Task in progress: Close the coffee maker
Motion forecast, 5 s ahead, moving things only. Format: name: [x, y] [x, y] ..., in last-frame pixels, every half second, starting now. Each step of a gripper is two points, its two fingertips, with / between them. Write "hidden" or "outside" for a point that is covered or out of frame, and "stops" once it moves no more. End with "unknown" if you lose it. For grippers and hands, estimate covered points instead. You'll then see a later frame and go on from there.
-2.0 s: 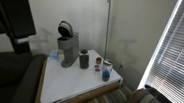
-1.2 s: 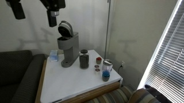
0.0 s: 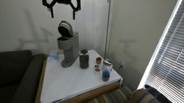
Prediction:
gripper: [74, 19]/[55, 18] [72, 9]/[57, 7] [73, 9]/[59, 7] [68, 8]/[55, 8] [69, 14]/[58, 13] [71, 17]/[60, 15] [70, 18]/[64, 17] [68, 17]/[66, 16] [67, 17]/[67, 17] [67, 20]/[66, 20] [66, 22]/[66, 21]

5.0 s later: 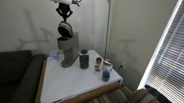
gray coffee maker lid: [66, 30] [65, 31] [63, 33] [63, 35] stops
gripper: [66, 22]/[66, 21] [63, 26]/[63, 26] [60, 30]/[60, 30] [58, 33]/[58, 33] [58, 36]/[58, 36] [59, 31]/[58, 31] [57, 27]/[57, 27] [55, 30]/[55, 30] [53, 33]/[53, 33] [53, 33]/[53, 33] [58, 31]/[58, 31]

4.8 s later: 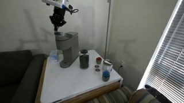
gray coffee maker: [68, 48] [68, 48] [67, 49] [66, 49] [64, 50] stops
gray coffee maker lid: [63, 36] [63, 36] [63, 36] [61, 37] [59, 38] stops
gripper: [56, 31]/[56, 31] [59, 31]/[59, 31] [59, 32]/[59, 32] [57, 33]/[57, 33] [54, 35]/[54, 35] [53, 39]/[53, 39] [53, 39]/[53, 39] [55, 38]/[55, 38] [57, 35]/[57, 35] [50, 33]/[50, 33] [40, 31]/[40, 31]

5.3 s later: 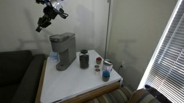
gripper: [38, 32]/[38, 32] [41, 34]/[41, 34] [45, 37]/[45, 37] [48, 39]/[48, 39] [53, 39]/[53, 39] [53, 39]/[53, 39] [53, 40]/[53, 40] [53, 41]/[53, 41] [53, 41]/[53, 41] [52, 37]/[52, 37] [53, 36]/[53, 36]

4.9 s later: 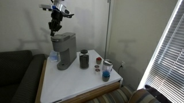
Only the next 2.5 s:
gripper: [53, 36]/[53, 36] [56, 34]/[56, 34] [63, 30]/[62, 30] [65, 29]/[65, 29] [68, 28]/[64, 27] [70, 26]/[62, 25]

